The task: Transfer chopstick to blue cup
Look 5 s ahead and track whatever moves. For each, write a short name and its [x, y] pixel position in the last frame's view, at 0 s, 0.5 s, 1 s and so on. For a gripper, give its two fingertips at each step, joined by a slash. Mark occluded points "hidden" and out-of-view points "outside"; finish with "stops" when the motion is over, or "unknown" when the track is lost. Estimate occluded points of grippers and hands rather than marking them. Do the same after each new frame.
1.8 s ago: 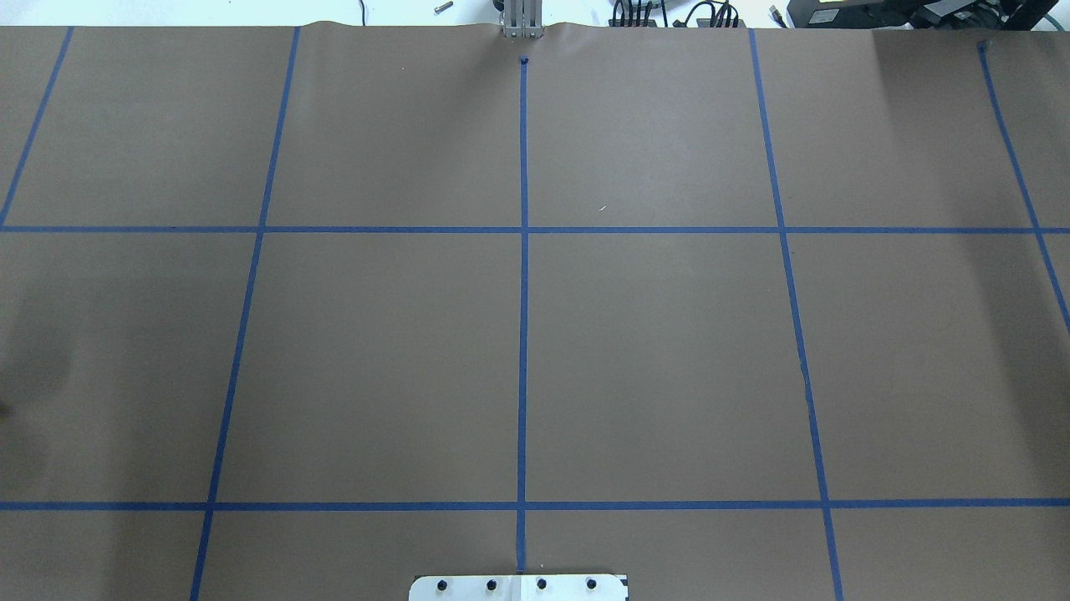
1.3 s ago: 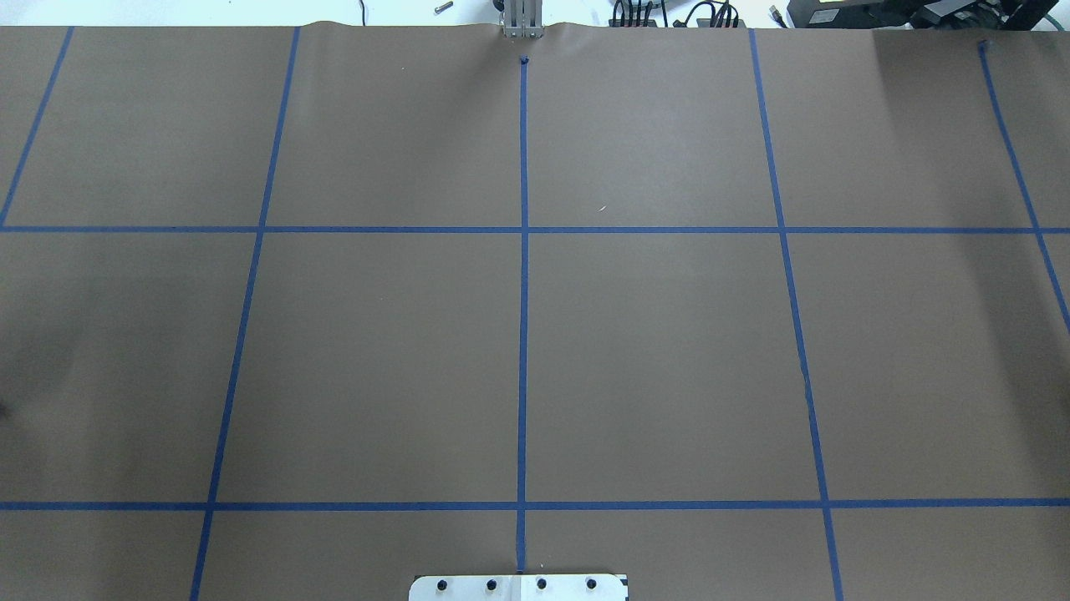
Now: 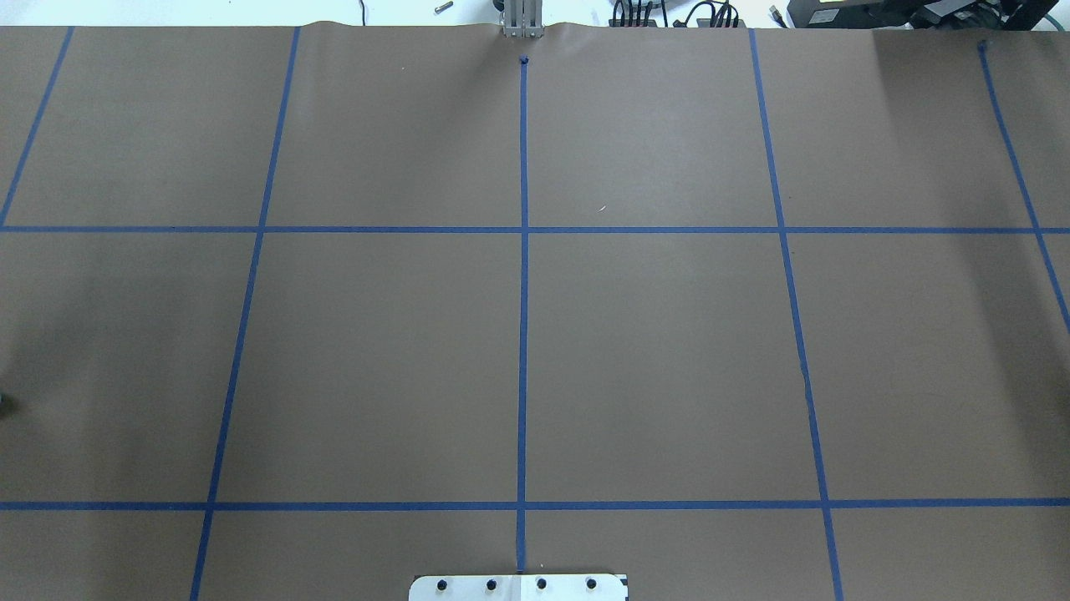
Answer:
blue cup: hidden [13, 348] [59, 249] [287, 203] [387, 215] [473, 233] [510, 249] stops
robot's left gripper: outside outside [36, 230]/[39, 229] [254, 202]/[257, 201] [419, 220]/[422, 219] [470, 237]/[472, 236] [482, 253]/[485, 252] [486, 254]/[497, 249] [448, 230]/[499, 208] [355, 202]/[424, 170] [307, 186]/[381, 154]

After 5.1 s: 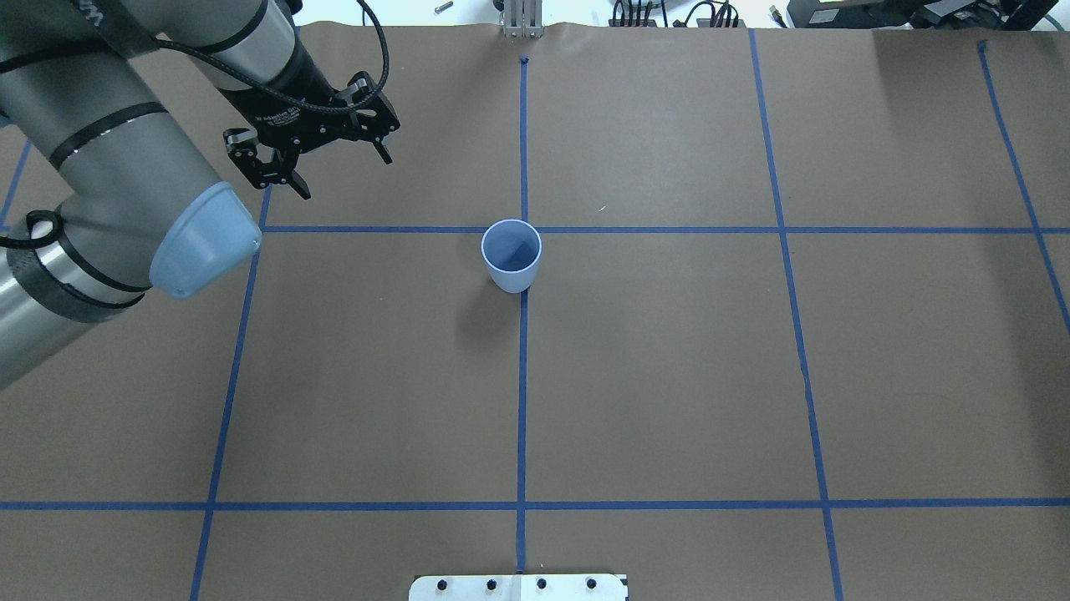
robot's left gripper: [304, 183]/[378, 151] [265, 149]/[340, 115] [240, 135]/[316, 101] [234, 130]/[311, 96] [231, 130]/[308, 96] [225, 124]/[302, 89] stops

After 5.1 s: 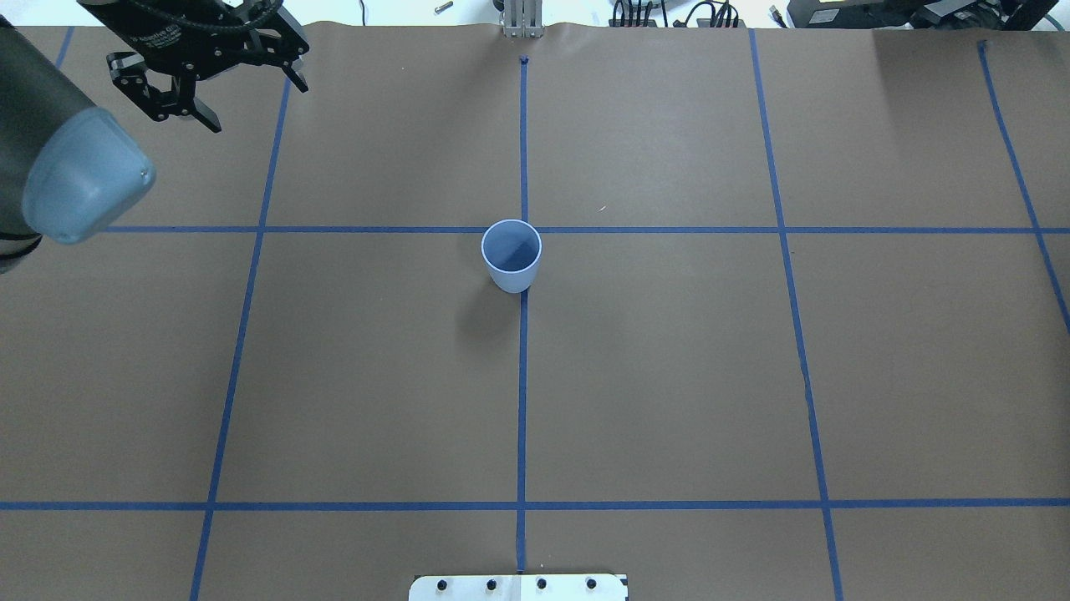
pink chopstick: hidden hidden hidden hidden hidden hidden [1004, 50] [816, 66] [669, 161] [538, 237] [503, 242]
robot's left gripper: [222, 124]/[301, 88] [224, 123]/[303, 87] [223, 123]/[302, 86] [219, 127]/[298, 90] [219, 132]/[298, 96] [211, 141]/[289, 104] [190, 142]/[268, 106] [114, 130]/[194, 104] [79, 127]/[160, 104] [75, 128]/[155, 106] [70, 134]/[148, 112]
robot's right gripper: outside outside outside outside outside outside [1021, 23]/[1025, 32] [803, 51]/[809, 59] [636, 153]/[644, 160] [525, 226]/[532, 233] [480, 238]/[487, 244]

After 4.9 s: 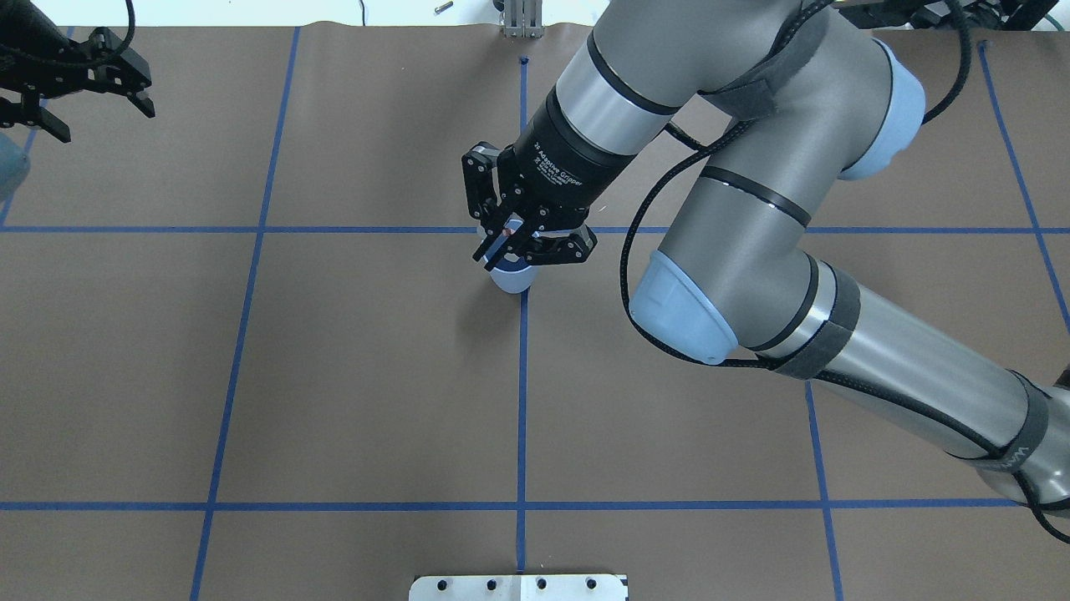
pink chopstick: [503, 240] [500, 248] [499, 257] [498, 265] stops
robot's left gripper: [70, 134]/[148, 112] [67, 133]/[145, 110] [61, 129]/[139, 106] [60, 130]/[138, 106] [55, 127]/[133, 104] [40, 118]/[118, 95] outside/[33, 110] outside outside outside outside
robot's right gripper: [481, 237]/[489, 243] [477, 250]/[483, 255] [474, 253]/[480, 258] [473, 247]/[490, 261] [489, 173]/[548, 219] [654, 89]/[713, 123] [866, 84]/[926, 88] [1046, 126]/outside outside outside outside

